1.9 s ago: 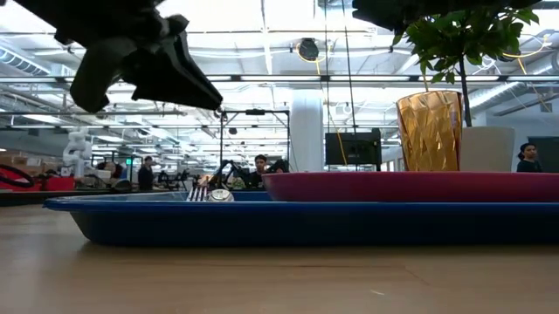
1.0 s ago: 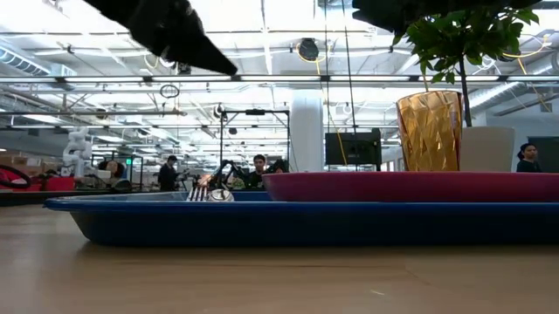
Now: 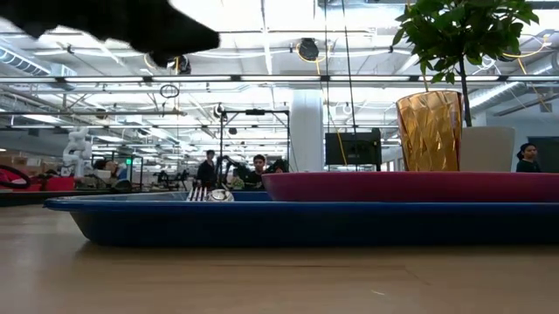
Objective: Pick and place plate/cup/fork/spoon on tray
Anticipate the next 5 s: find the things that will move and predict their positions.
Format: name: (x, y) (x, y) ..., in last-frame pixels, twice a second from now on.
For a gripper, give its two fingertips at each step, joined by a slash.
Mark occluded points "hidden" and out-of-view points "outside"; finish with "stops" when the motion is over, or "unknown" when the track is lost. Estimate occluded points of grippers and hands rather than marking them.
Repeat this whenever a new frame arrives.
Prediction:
robot's left gripper: (222, 38)/(222, 34) (173, 50)/(170, 45) (157, 62)/(152, 57) (154, 71)/(149, 67) (146, 98)/(141, 94) (134, 120)/(129, 117) (106, 185)/(101, 185) (122, 194)/(118, 196) (126, 198)/(123, 198) (124, 201)/(121, 202) (125, 199)/(124, 199)
robot's right gripper: outside (406, 23)/(406, 36) (465, 30)/(465, 44) (524, 62)/(522, 69) outside outside outside outside outside outside outside

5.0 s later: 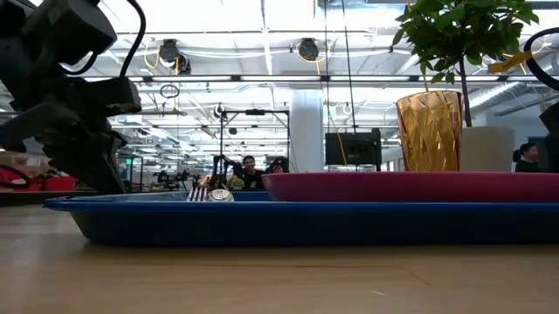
blue tray: (319, 219) (319, 219) (319, 219) (304, 219) (298, 218) (291, 217) (286, 216) stops
red plate: (418, 188) (418, 188) (418, 188) (398, 188) (384, 188) (367, 188) (354, 188) stops
amber faceted cup: (430, 143) (430, 143) (430, 143) (419, 143) (418, 143) (414, 143) (407, 143) stops
silver fork: (197, 196) (197, 196) (197, 196) (185, 196) (184, 196) (180, 195) (174, 195) stops
silver spoon: (221, 197) (221, 197) (221, 197) (207, 197) (204, 197) (198, 196) (192, 195) stops
robot's left gripper: (125, 199)/(124, 199) (128, 198)/(128, 198) (132, 200)/(132, 200) (130, 201)/(130, 201) (134, 201)/(134, 201) (133, 204)/(133, 204) (126, 208)/(126, 208) (129, 206)/(129, 206) (119, 211)/(117, 212) (104, 196)/(102, 196) (106, 171)/(106, 171)

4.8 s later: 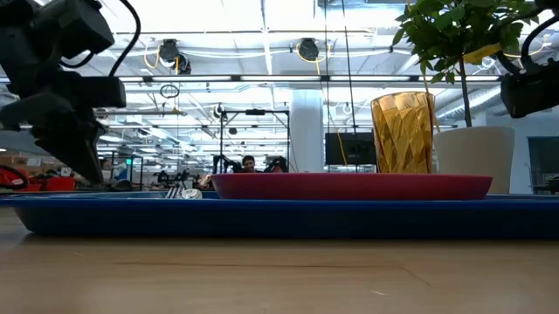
robot's left gripper: (101, 185)/(99, 185) (127, 150)/(126, 150) (191, 58)/(191, 58) (197, 53)/(197, 53) (200, 57)/(200, 56) (200, 57)/(200, 57) (199, 61)/(199, 60) (178, 69)/(178, 68) (159, 70)/(159, 69) (161, 81)/(160, 80) (160, 81)/(160, 80)
robot's right gripper: outside outside (511, 113)/(511, 113) (463, 15)/(463, 15) (448, 14)/(448, 14) (449, 15)/(449, 15) (449, 23)/(449, 24) (470, 17)/(470, 17) (463, 45)/(463, 45) (464, 42)/(464, 42) (464, 40)/(464, 40)

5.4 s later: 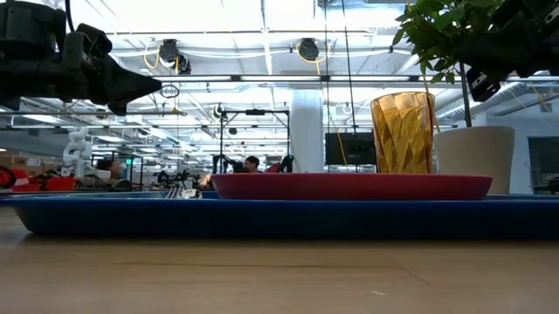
robot's left gripper: (161, 85)/(161, 84) (160, 88)/(159, 87) (160, 90)/(159, 89) (161, 100)/(161, 100) (163, 96)/(162, 95) (161, 106)/(161, 106) (158, 104)/(158, 104) (146, 90)/(146, 90) (136, 73)/(136, 73) (129, 62)/(129, 62) (138, 83)/(137, 82)
robot's right gripper: (457, 54)/(457, 54) (459, 68)/(459, 68) (469, 73)/(469, 73) (456, 87)/(456, 87) (454, 90)/(454, 90) (454, 91)/(454, 91) (455, 90)/(455, 90) (455, 90)/(455, 90) (455, 89)/(455, 89) (456, 87)/(456, 87) (453, 78)/(453, 78)

